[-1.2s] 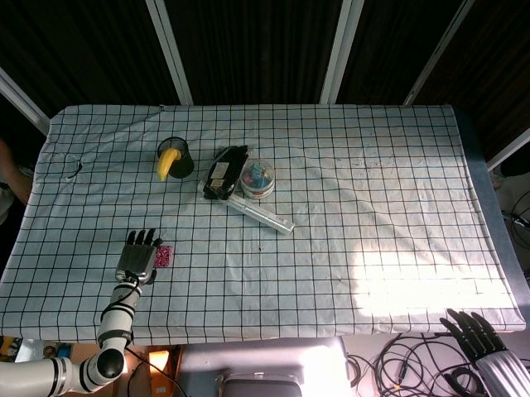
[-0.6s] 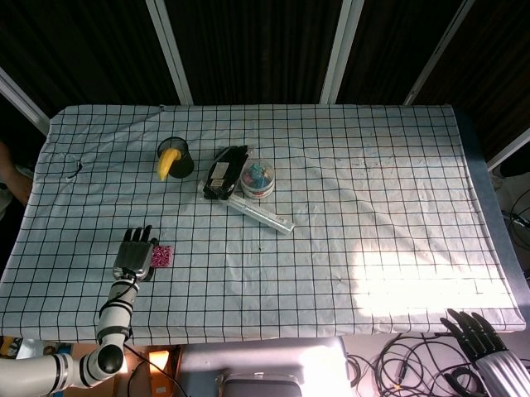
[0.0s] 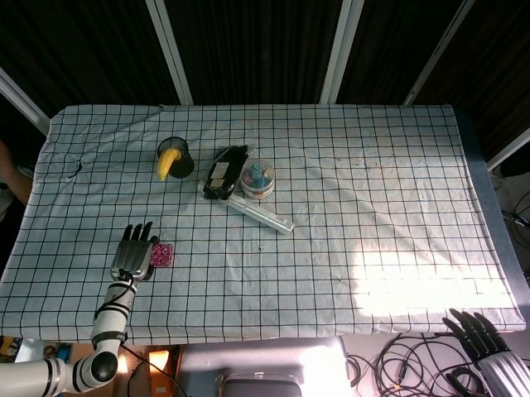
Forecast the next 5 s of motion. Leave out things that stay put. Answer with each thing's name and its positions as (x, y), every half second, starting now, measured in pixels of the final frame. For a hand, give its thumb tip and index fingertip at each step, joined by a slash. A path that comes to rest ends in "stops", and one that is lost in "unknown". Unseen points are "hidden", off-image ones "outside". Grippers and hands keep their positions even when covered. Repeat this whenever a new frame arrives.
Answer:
pink patterned playing card: (156, 255) (125, 266) (114, 276) (115, 278) (115, 278) (115, 278) (115, 278) (115, 278) (115, 278) (115, 278) hidden
pink patterned playing card: hidden (156, 256) (156, 256) (156, 256) (156, 256) (156, 257) (157, 258) (158, 259) (153, 277) (157, 294) (157, 294)
left robot hand: (152, 266)/(156, 238) (123, 279)/(127, 250) (112, 288)/(117, 253) (123, 284)/(130, 244) (140, 275)/(146, 239) (148, 271)/(152, 239) (151, 269)/(154, 241) (150, 270)/(153, 241) (144, 287)/(150, 259) (148, 305)/(159, 270) (131, 307)/(142, 261)

